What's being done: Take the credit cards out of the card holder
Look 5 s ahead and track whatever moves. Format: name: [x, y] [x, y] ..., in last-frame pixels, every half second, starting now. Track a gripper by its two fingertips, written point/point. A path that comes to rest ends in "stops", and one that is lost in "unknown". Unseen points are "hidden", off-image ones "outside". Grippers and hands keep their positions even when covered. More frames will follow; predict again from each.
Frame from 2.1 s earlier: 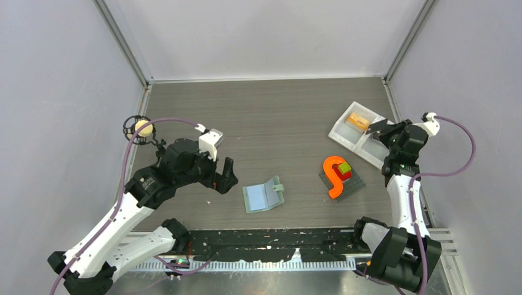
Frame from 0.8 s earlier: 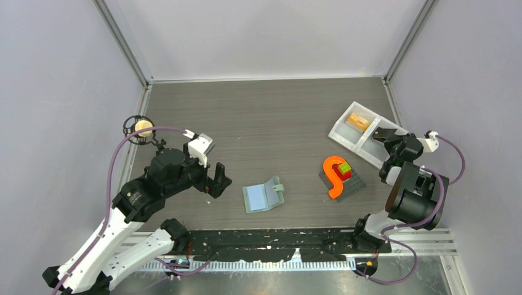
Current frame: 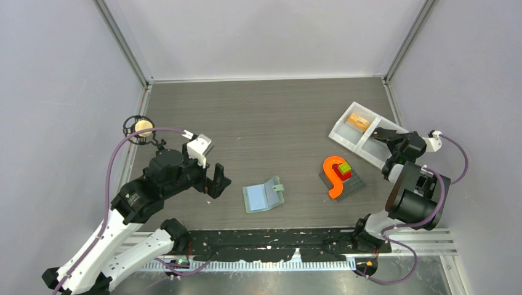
robot's left gripper: [210, 165]/[231, 180] [211, 166]/[232, 180] [210, 167]/[231, 182] [208, 167]/[229, 181] [208, 167]/[229, 181] [208, 166]/[229, 180] [206, 167]/[229, 179] [198, 168]/[222, 179] [200, 173]/[224, 181] [204, 182]/[226, 186] [208, 192]/[230, 194]
robot's right gripper: [395, 134]/[397, 137] [403, 127]/[405, 132] [382, 143]/[382, 143] [373, 151]/[374, 151] [381, 144]/[381, 144] [383, 143]/[383, 143] [380, 133]/[381, 133] [333, 135]/[340, 137] [273, 187]/[279, 185] [257, 199]/[265, 196] [256, 199]/[269, 195]

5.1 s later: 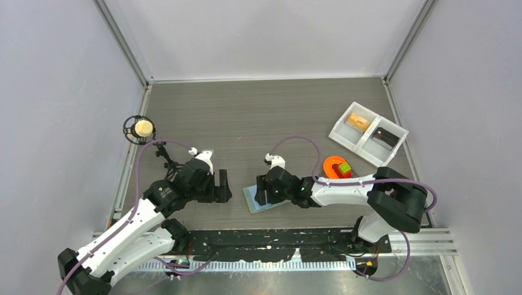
robot's left gripper: [210, 193]/[231, 194] [224, 199]/[240, 197] [228, 199]/[240, 198] [228, 199]/[239, 197] [229, 198]/[241, 196] [233, 199]/[245, 196] [236, 194]/[247, 190] [204, 179]/[219, 176] [196, 184]/[212, 181] stops
robot's right gripper: [256, 198]/[269, 195] [256, 197]/[262, 195] [260, 195]/[262, 195] [262, 197]/[266, 197] [273, 192]/[275, 192] [277, 193]/[279, 193] [272, 191]/[281, 190] [250, 194]/[266, 189] [249, 200]/[266, 194] stops

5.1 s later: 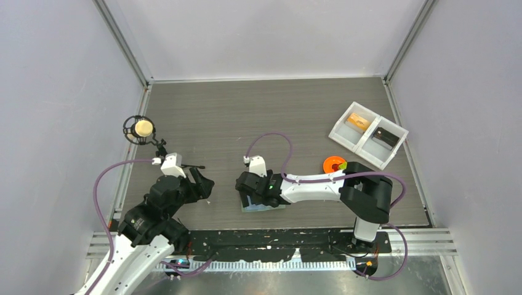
robot's left gripper: [196, 184]/[212, 181] [196, 184]/[212, 181] [201, 187]/[216, 184] [217, 194]/[230, 192] [229, 195]/[234, 194] [242, 187]/[246, 186] [252, 189]/[254, 188] [260, 190]/[262, 189] [243, 174]/[248, 173] [214, 178]/[229, 175] [210, 186]/[227, 183]
robot's right gripper: [246, 199]/[266, 193] [246, 198]/[265, 193] [246, 199]/[260, 195] [251, 198]/[260, 197] [250, 197]/[258, 196] [250, 197]/[258, 196] [248, 196]/[258, 195] [260, 190]/[274, 188] [258, 192]/[272, 188] [238, 204]/[255, 195] [241, 209]/[257, 199]

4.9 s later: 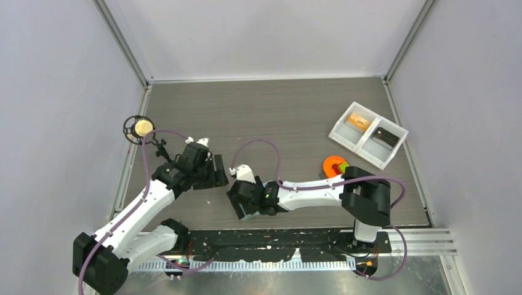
gold credit card: hidden hidden hidden hidden [252, 196] [253, 196] [255, 195] [255, 195] [256, 195] [262, 193] [266, 195]
robot's left gripper: [211, 184]/[227, 181] [210, 188]/[227, 185] [214, 190]/[228, 187] [222, 194]/[233, 192] [233, 194]/[238, 193] [238, 195]/[241, 194] [243, 192]/[246, 191] [241, 190]/[245, 189] [246, 191]/[248, 190] [258, 190]/[260, 189] [263, 189]/[266, 189]
robot's right gripper: [239, 209]/[256, 199] [243, 208]/[257, 200] [242, 204]/[255, 198] [246, 201]/[258, 197] [248, 198]/[256, 197] [248, 197]/[256, 196] [250, 197]/[258, 195] [251, 196]/[259, 195] [251, 197]/[259, 196] [254, 190]/[268, 188] [265, 189]/[273, 187]

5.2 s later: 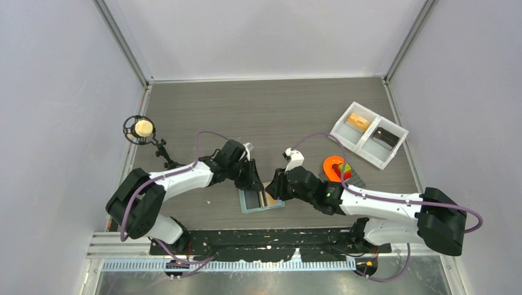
gold credit card: [267, 196] [268, 195] [268, 195] [268, 195] [264, 195] [260, 196] [254, 189] [253, 189] [256, 188] [259, 183] [266, 177]
robot's left gripper: [260, 189]/[263, 188] [256, 191]/[262, 189] [258, 191]/[264, 189] [260, 191]/[262, 191] [261, 191]/[261, 191] [254, 192]/[254, 192] [247, 185]/[247, 185] [247, 185]/[247, 185] [246, 188]/[246, 188] [235, 182]/[245, 178] [237, 186]/[247, 185]
robot's right gripper: [267, 189]/[272, 188] [270, 191]/[273, 190] [273, 192]/[274, 192] [272, 192]/[274, 192] [273, 192]/[274, 192] [276, 190]/[277, 190] [269, 185]/[273, 181] [263, 205]/[267, 191] [260, 197]/[260, 197] [263, 189]/[263, 188] [273, 185]/[273, 184]

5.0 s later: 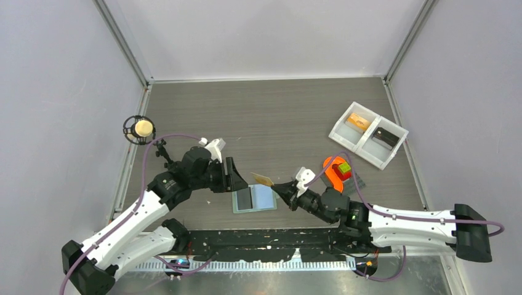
gold credit card: [263, 179] [297, 151] [332, 123] [355, 118] [356, 120] [358, 119] [357, 120] [357, 121] [358, 121] hidden [359, 121]
robot's left gripper: [236, 185]/[247, 184] [223, 176]/[243, 180] [211, 177]/[234, 183] [201, 170]/[226, 178] [197, 170]/[222, 179] [194, 168]/[219, 176] [195, 167]/[220, 176] [195, 167]/[221, 176] [198, 169]/[223, 177] [194, 167]/[219, 174] [226, 192]/[230, 192]
robot's right gripper: [272, 185]/[272, 185] [289, 163]/[289, 162] [334, 129]/[334, 129] [364, 121]/[364, 121] [358, 122]/[358, 122] [361, 117]/[361, 118] [361, 118]/[362, 119] [366, 118]/[368, 120] [367, 112]/[370, 115] [313, 130]/[318, 131] [264, 180]/[269, 180]

